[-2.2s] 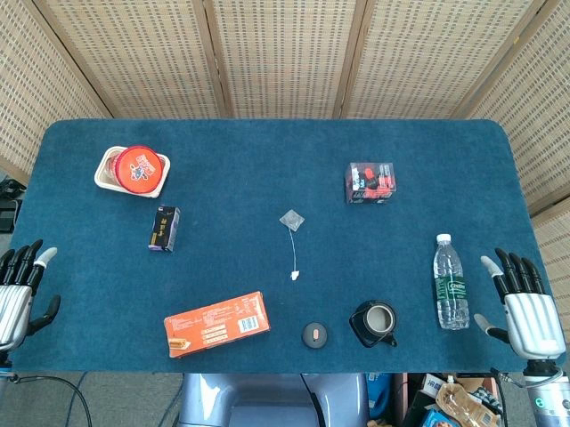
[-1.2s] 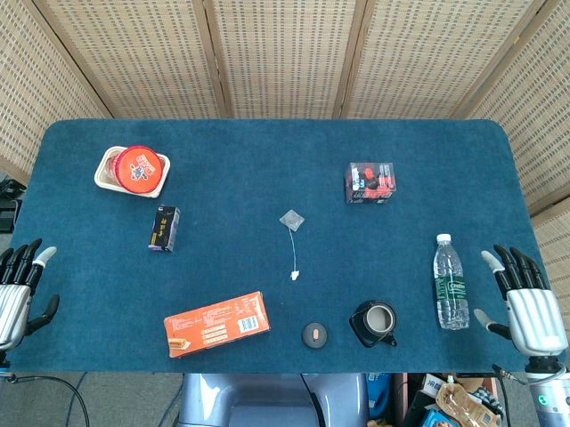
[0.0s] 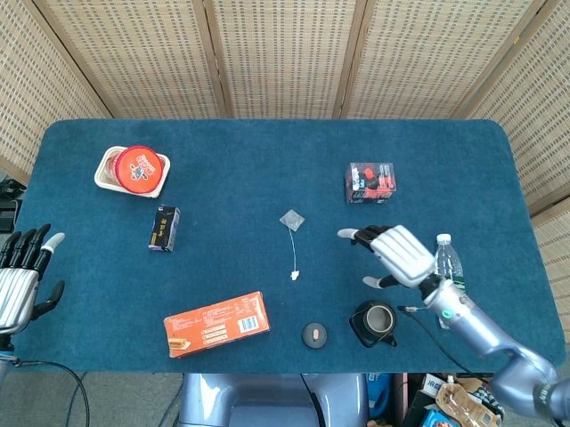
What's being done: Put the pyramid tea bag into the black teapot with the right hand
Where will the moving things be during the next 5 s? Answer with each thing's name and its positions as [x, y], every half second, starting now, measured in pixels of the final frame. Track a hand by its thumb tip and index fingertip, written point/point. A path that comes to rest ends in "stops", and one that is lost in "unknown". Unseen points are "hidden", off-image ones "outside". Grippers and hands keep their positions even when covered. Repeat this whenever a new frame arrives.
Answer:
left hand: [62, 282]/[63, 235] [63, 275]/[65, 229] [61, 271]/[62, 224] [57, 270]/[58, 224] [54, 271]/[54, 225] [52, 272]/[52, 226] [49, 273]/[49, 226] [47, 273]/[46, 227] stops
right hand: [364, 279]/[338, 233] [330, 281]/[303, 244] [313, 277]/[292, 252] [308, 280]/[293, 263] [307, 282]/[296, 269] [305, 281]/[297, 270] [304, 280]/[296, 271] [302, 281]/[295, 273] [300, 280]/[294, 274] [298, 278]/[293, 274] [295, 276]/[291, 272]

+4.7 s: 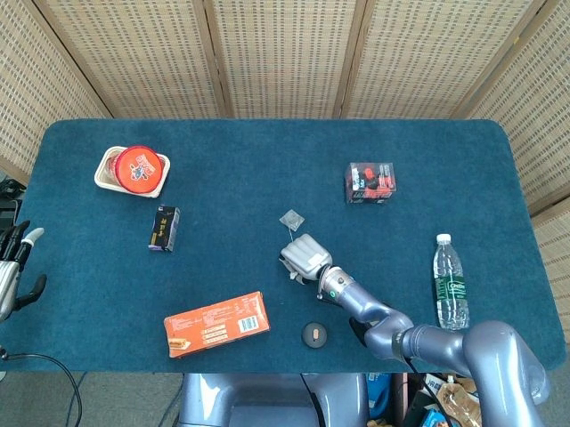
pyramid tea bag: [292, 220] [292, 220] [292, 219] [300, 253] [313, 289] [326, 277] [346, 275] [365, 273] [385, 291] [388, 288] [386, 307]
left hand: [45, 275]/[43, 230] [45, 275]/[43, 229] [46, 274]/[44, 228] [47, 273]/[46, 227] [48, 273]/[47, 226] [49, 275]/[48, 228] [51, 275]/[52, 228] [54, 276]/[56, 229] [57, 277]/[59, 230] [59, 279]/[62, 232] [61, 279]/[63, 232]
right hand: [297, 278]/[293, 274] [293, 274]/[289, 271] [296, 265]/[292, 261] [304, 260]/[300, 257] [317, 266]/[313, 263] [336, 273]/[333, 270] [365, 272]/[362, 269] [386, 277]/[384, 273] [401, 283]/[399, 279] [410, 290]/[408, 287] [416, 294]/[414, 290]

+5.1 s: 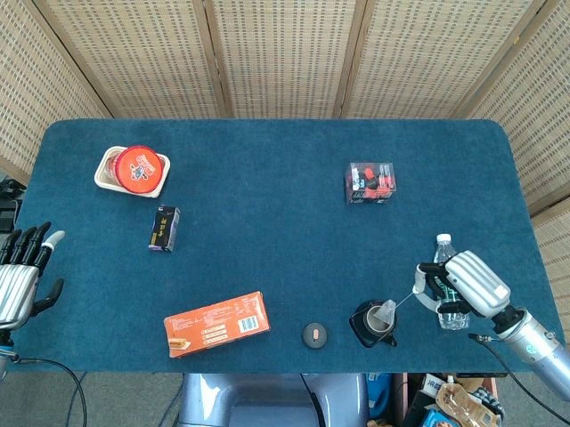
pyramid tea bag: [386, 312] [400, 304] [403, 316] [401, 317] [393, 318] [381, 318] stops
right hand: [417, 294]/[415, 291] [419, 306]/[418, 301] [413, 313]/[411, 309] [400, 319]/[398, 315] [390, 317]/[387, 313] [380, 316]/[377, 311] [385, 312]/[381, 308] [384, 306]/[381, 293] [404, 292]/[384, 283] [404, 301]/[384, 302] [397, 315]/[379, 315]

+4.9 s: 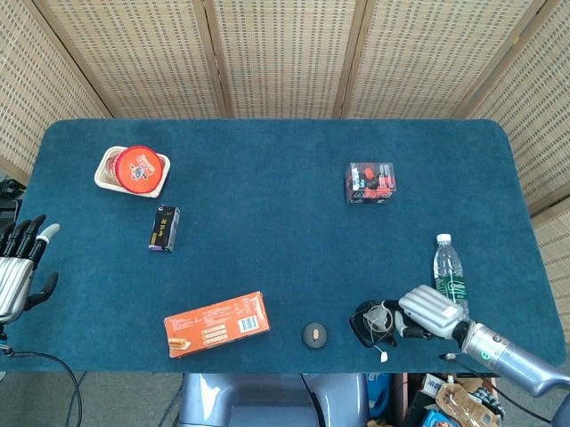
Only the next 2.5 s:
right hand: [397, 314]/[379, 314] [394, 319]/[378, 318] [392, 320]/[378, 316] [392, 316]/[379, 312] [399, 294]/[384, 291] [405, 272]/[388, 266]

